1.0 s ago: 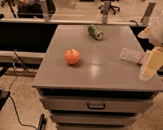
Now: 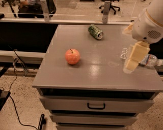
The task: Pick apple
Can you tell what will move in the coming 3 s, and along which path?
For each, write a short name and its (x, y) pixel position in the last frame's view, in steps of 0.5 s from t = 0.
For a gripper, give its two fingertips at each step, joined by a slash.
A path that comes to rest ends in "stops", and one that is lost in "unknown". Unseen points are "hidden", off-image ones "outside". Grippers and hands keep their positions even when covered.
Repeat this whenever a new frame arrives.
red apple: (72, 57) (72, 57) (72, 57) (72, 57) (72, 58) (71, 58) (69, 59)
robot gripper: (127, 71)/(123, 33) (106, 67)/(102, 33) (87, 65)/(85, 34) (79, 66)/(78, 38) (73, 65)/(73, 45) (69, 64)/(69, 51) (67, 64)/(67, 52)

